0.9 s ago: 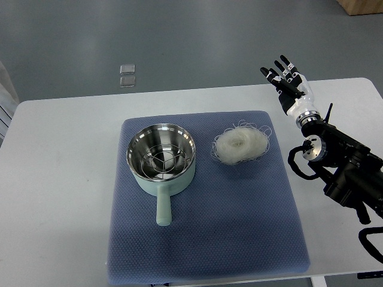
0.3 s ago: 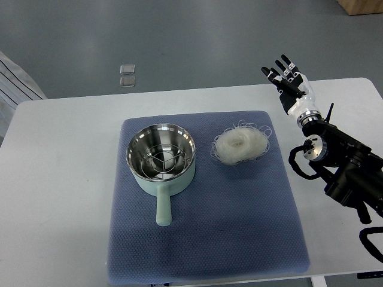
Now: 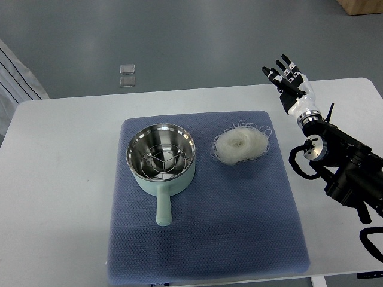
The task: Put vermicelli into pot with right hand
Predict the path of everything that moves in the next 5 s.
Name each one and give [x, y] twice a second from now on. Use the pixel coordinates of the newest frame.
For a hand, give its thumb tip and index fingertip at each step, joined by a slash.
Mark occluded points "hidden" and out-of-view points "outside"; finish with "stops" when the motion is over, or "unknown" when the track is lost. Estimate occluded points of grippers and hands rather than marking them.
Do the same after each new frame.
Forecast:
white vermicelli bundle: [241, 144] [241, 144] [241, 144] [241, 144] [241, 144] [241, 144] [241, 144] [240, 145] [238, 142] [234, 124] [218, 89]
black and white robot hand: [269, 76]/[283, 56] [269, 75]/[283, 55] [266, 74]/[279, 51] [244, 85]/[250, 44] [250, 137]/[219, 100] [258, 153]/[222, 127] [258, 160]/[225, 133] [257, 157]/[228, 131] [252, 148]/[232, 126] [246, 129]/[230, 106] [232, 95]/[213, 70]

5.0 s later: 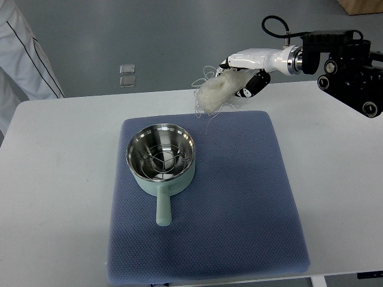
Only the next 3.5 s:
white vermicelli bundle: [222, 89] [168, 89] [164, 120] [161, 145] [165, 149] stops
black and white robot hand: [236, 95]/[218, 70] [185, 93]/[161, 66] [180, 122]/[155, 97] [176, 146]/[149, 122] [178, 137]/[147, 108] [181, 81]/[170, 35] [245, 62]/[251, 29] [264, 79]/[276, 56]

